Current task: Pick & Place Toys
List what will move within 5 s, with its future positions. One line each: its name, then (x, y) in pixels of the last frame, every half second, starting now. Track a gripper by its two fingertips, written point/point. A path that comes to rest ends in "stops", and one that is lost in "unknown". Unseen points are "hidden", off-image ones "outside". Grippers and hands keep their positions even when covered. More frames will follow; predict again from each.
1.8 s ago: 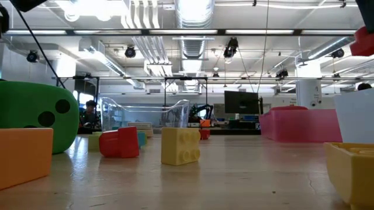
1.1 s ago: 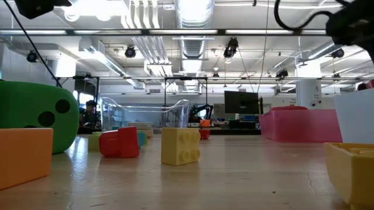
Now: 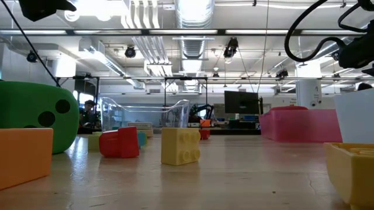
yellow toy block: (354, 174) (354, 174) (354, 174) (354, 174) (354, 174) (354, 174) (354, 174) (354, 174) (355, 170) (345, 152) hidden
robot's left gripper: (76, 9)/outside (76, 8)/outside (73, 9)/outside (67, 10)/outside (45, 16)/outside (30, 15)/outside (20, 11)/outside (17, 4)/outside (16, 3)/outside (17, 3)/outside (42, 14)/outside
robot's right gripper: outside outside outside (357, 10)/outside outside (286, 49)/outside (284, 139)/outside (304, 175)/outside (346, 185)/outside (337, 158)/outside (306, 11)/(335, 16)

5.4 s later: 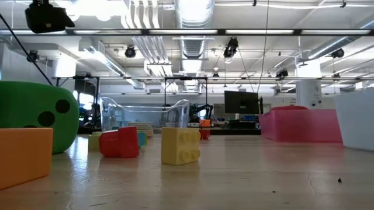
white plastic bin: (357, 120) (357, 120) (357, 120) (357, 120) (357, 120) (357, 120) (356, 120) (351, 120) (344, 120) stops
robot's left gripper: (72, 26)/outside (75, 27)/outside (78, 31)/outside (77, 31)/outside (77, 31)/outside (77, 31)/outside (77, 31)/outside (77, 31)/outside (74, 41)/(78, 6) (94, 64)/(108, 38) (104, 112)/(128, 102)
robot's right gripper: outside outside outside outside outside outside outside outside (367, 97)/outside (325, 62)/(357, 73) (309, 31)/(337, 45)

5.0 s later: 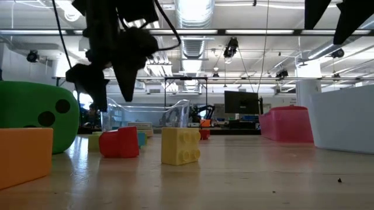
blue toy block: (121, 134) (121, 134) (122, 127) (123, 115) hidden hidden hidden hidden hidden hidden hidden
robot's left gripper: (104, 112)/(128, 102) (110, 132)/(134, 126) (114, 139)/(127, 138) (120, 122)/(127, 119) outside outside outside outside outside outside outside
robot's right gripper: (309, 31)/(337, 45) (305, 26)/(332, 41) (306, 26)/(333, 41) (308, 24)/(332, 40) outside outside outside outside outside outside outside

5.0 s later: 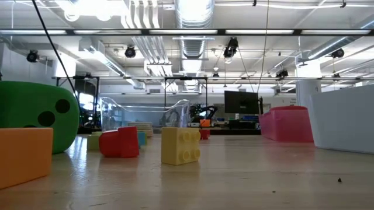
robot's left gripper: outside (166, 28)/outside (132, 84)/(156, 63) (124, 118)/(150, 107) (121, 126)/(148, 117) (121, 126)/(148, 117) (122, 125)/(148, 117) (121, 126)/(149, 117) (116, 140)/(145, 136) (125, 142)/(147, 138) (122, 143)/(139, 140)
robot's right gripper: outside outside (336, 19)/(342, 24) outside outside outside (372, 122)/outside (370, 116)/outside (354, 67)/outside (328, 30)/(345, 51) (334, 34)/(350, 53)

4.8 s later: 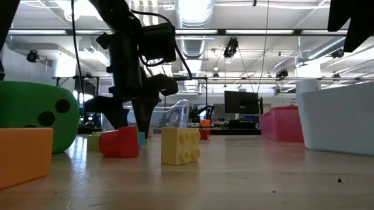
lime green toy block: (138, 138) hidden hidden (150, 136) hidden hidden hidden hidden hidden hidden hidden
robot's left gripper: (127, 143)/(144, 139) (121, 143)/(137, 141) (129, 145)/(140, 143) (142, 135)/(153, 129) (187, 7)/outside outside outside outside outside outside (145, 10)/outside
robot's right gripper: (332, 34)/(348, 53) (331, 33)/(347, 52) (330, 33)/(346, 52) (318, 27)/(333, 49) outside outside outside outside outside outside outside

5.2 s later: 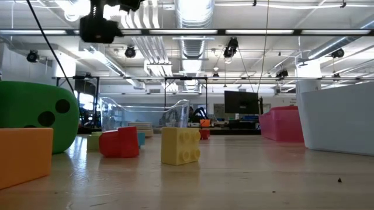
robot's left gripper: (121, 36)/outside (85, 64)/(100, 32) (79, 67)/(98, 39) (82, 66)/(100, 37) (83, 66)/(101, 37) (86, 65)/(104, 36) (86, 65)/(105, 36) (86, 65)/(105, 36) (86, 65)/(105, 35) (99, 51)/(114, 11) (89, 24)/outside
robot's right gripper: outside outside outside (357, 103)/(368, 106) (355, 117)/(364, 118) (353, 118)/(362, 120) (345, 117)/(369, 121) (344, 114)/(370, 119) (338, 90)/(363, 99) (271, 33)/(289, 48) (211, 64)/(227, 75)

